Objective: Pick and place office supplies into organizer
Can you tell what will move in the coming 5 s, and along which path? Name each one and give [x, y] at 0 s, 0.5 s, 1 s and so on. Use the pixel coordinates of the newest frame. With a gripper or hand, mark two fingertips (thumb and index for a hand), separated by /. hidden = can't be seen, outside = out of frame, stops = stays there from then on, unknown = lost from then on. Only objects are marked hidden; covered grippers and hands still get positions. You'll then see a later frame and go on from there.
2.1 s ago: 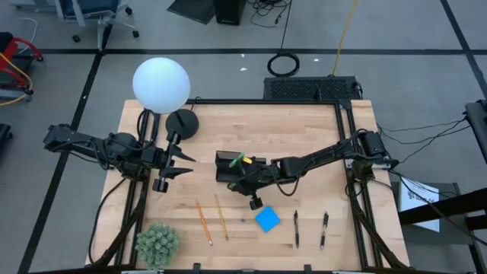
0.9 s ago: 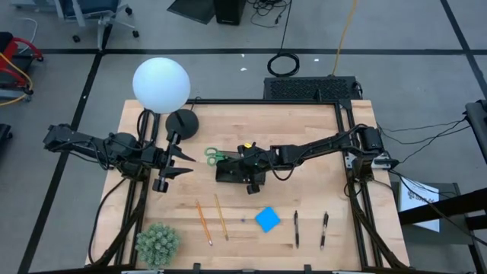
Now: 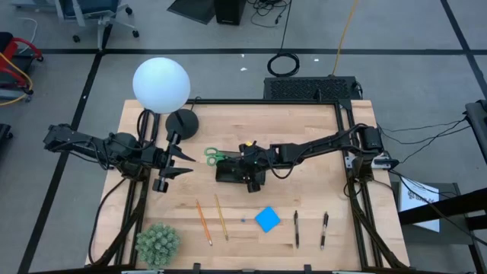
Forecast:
robot's right gripper: [233, 172]/[233, 172] [234, 176]/[234, 172] [235, 183]/[234, 176] [246, 196]/[243, 189] [247, 204]/[242, 197] [250, 213]/[244, 206] [248, 215]/[242, 207] [247, 220]/[240, 214] [245, 225]/[238, 219] stops

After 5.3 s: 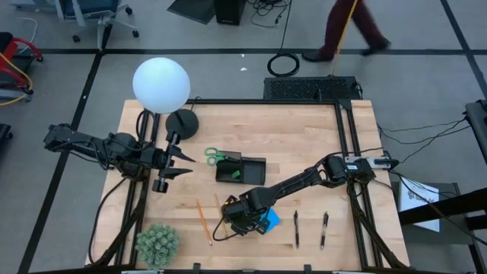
robot's right gripper: [248, 222]/[241, 217] [248, 221]/[244, 218] [247, 220]/[245, 219] [246, 220]/[245, 219] [245, 217]/[244, 216] [244, 209]/[242, 208] [239, 201]/[238, 200] [231, 192]/[231, 191] [229, 180]/[228, 179] [229, 171]/[228, 170] [229, 170]/[228, 169]

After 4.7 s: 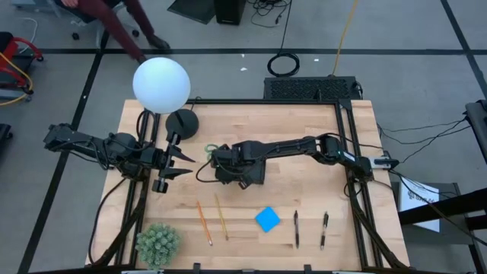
blue office chair: [94, 11] [94, 11] [103, 14] [118, 17] [129, 19] [136, 20] [140, 21] stops
hand on the left: [78, 2]/[76, 7] [79, 4]/[77, 10] [89, 7]/[88, 15] [102, 8]/[100, 17] outside outside outside outside outside outside outside
robot's right gripper: [229, 170]/[228, 169] [230, 171]/[229, 168] [231, 171]/[228, 168] [232, 175]/[228, 170] [234, 181]/[230, 175] [249, 190]/[245, 185] [253, 201]/[250, 194] [270, 206]/[266, 199] [278, 215]/[274, 204] [278, 215]/[275, 204] [285, 209]/[283, 198]

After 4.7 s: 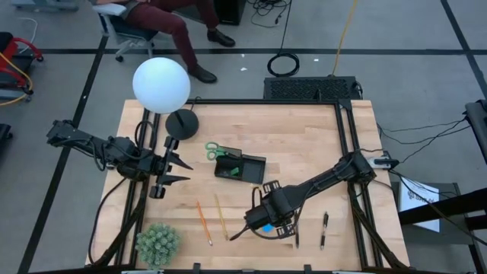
blue office chair: [140, 21] [140, 21] [140, 21] [138, 21] [135, 20] [131, 19] [125, 19] [119, 18] [114, 17] [114, 17] [120, 18]
robot's right gripper: [280, 214]/[277, 204] [285, 207]/[285, 197] [283, 209]/[286, 200] [284, 215]/[290, 209] [281, 223]/[289, 217] [289, 221]/[296, 216] [294, 222]/[302, 218] [293, 225]/[301, 222] [296, 224]/[303, 221] stops

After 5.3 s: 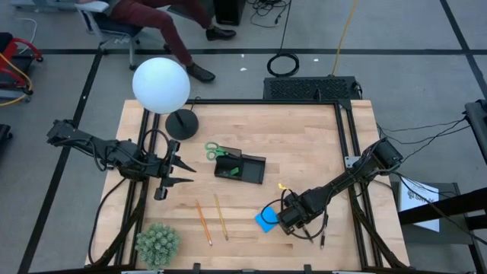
black pen: [304, 227] [300, 225] [296, 222] [289, 219] [277, 203] [259, 182] [247, 168] [241, 159] [237, 149] [231, 148] [230, 151]
blue office chair: [126, 19] [137, 21] [147, 22] [152, 23] stops
robot's right gripper: [299, 223]/[301, 222] [296, 221]/[297, 220] [293, 218]/[294, 218] [286, 217]/[286, 217] [276, 201]/[276, 201] [259, 186]/[259, 185] [249, 169]/[249, 168] [242, 155]/[242, 154] [237, 141]/[237, 140] [230, 142]/[230, 141] [228, 146]/[228, 146]

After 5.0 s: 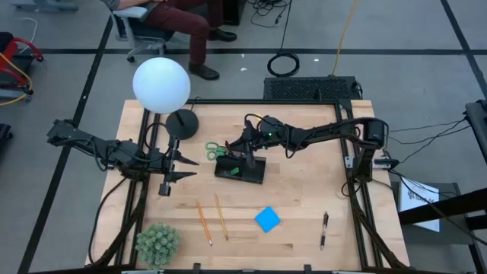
blue office chair: [154, 23] [152, 23] [148, 22] [143, 21] stops
hand on the left: outside outside outside outside outside outside outside [167, 4]/[169, 10] [187, 15]/[191, 20] [198, 23]/[200, 30] [190, 15]/[191, 23]
robot's right gripper: [228, 146]/[228, 146] [228, 147]/[228, 145] [228, 148]/[228, 144] [229, 149]/[229, 143] [234, 150]/[234, 143] [247, 161]/[246, 154] [268, 171]/[267, 163] [275, 184]/[274, 177] [280, 193]/[281, 188] [299, 197]/[305, 195] [283, 201]/[287, 199]

